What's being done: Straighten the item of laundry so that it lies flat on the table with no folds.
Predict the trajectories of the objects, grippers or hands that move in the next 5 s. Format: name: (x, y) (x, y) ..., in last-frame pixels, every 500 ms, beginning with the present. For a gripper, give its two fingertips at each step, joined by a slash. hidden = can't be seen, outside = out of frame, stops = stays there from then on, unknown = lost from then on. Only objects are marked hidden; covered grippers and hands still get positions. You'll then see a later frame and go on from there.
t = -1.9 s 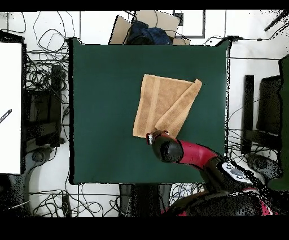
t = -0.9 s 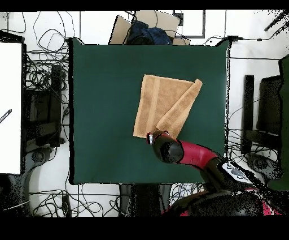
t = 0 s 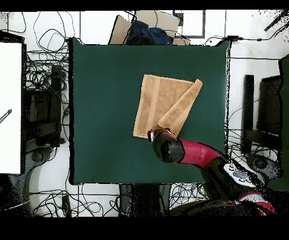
gripper: (153, 130)/(161, 128) (156, 127)/(164, 125) (156, 127)/(164, 125) (160, 123)/(168, 122) (162, 121)/(170, 120) (161, 121)/(170, 120) (154, 124)/(162, 122) (148, 129)/(156, 127) (150, 131)/(158, 129) (155, 128)/(163, 126) (158, 125)/(166, 124)

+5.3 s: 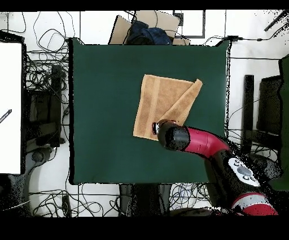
gripper: (158, 124)/(166, 123) (156, 125)/(164, 123) (155, 125)/(163, 123) (155, 125)/(163, 124) (155, 125)/(163, 124) (154, 125)/(162, 124) (154, 125)/(161, 123) (158, 123)/(158, 123) (158, 123)/(158, 122) (154, 123)/(162, 122) (154, 124)/(162, 122)

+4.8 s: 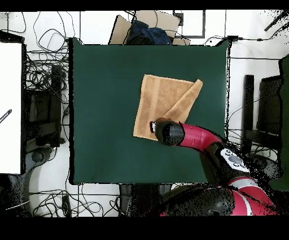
gripper: (154, 124)/(162, 122) (153, 124)/(161, 122) (153, 124)/(161, 122) (156, 123)/(161, 122) (159, 122)/(159, 122) (154, 124)/(161, 122) (154, 124)/(162, 122) (154, 124)/(162, 122) (154, 124)/(162, 122) (161, 122)/(161, 122) (161, 122)/(161, 122)

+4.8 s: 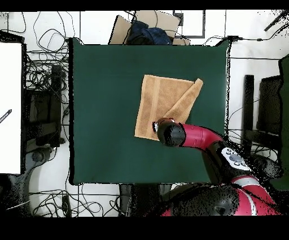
gripper: (161, 122)/(161, 122) (161, 122)/(161, 122) (161, 122)/(161, 122) (161, 124)/(161, 124) (161, 127)/(161, 127) (163, 130)/(163, 130) (176, 137)/(176, 137) (182, 141)/(182, 141) (177, 139)/(177, 139) (181, 137)/(181, 137) (187, 132)/(187, 132)

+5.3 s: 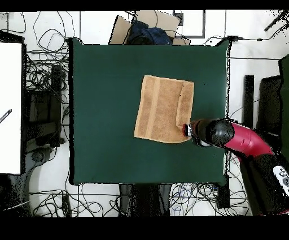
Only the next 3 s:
tan towel: (165, 110) (166, 109) (174, 111) (177, 113) stops
gripper: (189, 129)/(189, 129) (193, 128)/(193, 128) (206, 136)/(206, 136) (205, 139)/(212, 139) (201, 142)/(210, 142) (194, 145)/(204, 144) (192, 143)/(203, 142)

